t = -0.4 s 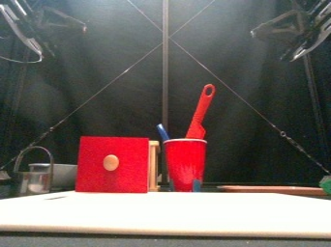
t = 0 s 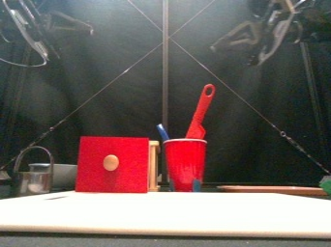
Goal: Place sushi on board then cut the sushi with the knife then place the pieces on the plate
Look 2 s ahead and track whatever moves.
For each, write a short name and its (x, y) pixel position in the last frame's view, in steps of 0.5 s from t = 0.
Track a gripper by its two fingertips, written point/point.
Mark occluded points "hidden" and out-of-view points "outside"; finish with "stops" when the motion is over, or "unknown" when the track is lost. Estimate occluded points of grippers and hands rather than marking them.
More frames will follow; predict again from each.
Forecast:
left gripper: (92, 31)/(59, 58) (93, 38)/(61, 64) (91, 41)/(59, 66) (90, 45)/(57, 69) (89, 47)/(56, 71)
right gripper: (212, 48)/(249, 64) (134, 101)/(142, 112) (127, 134)/(134, 142) (126, 127)/(131, 131) (130, 89)/(134, 93)

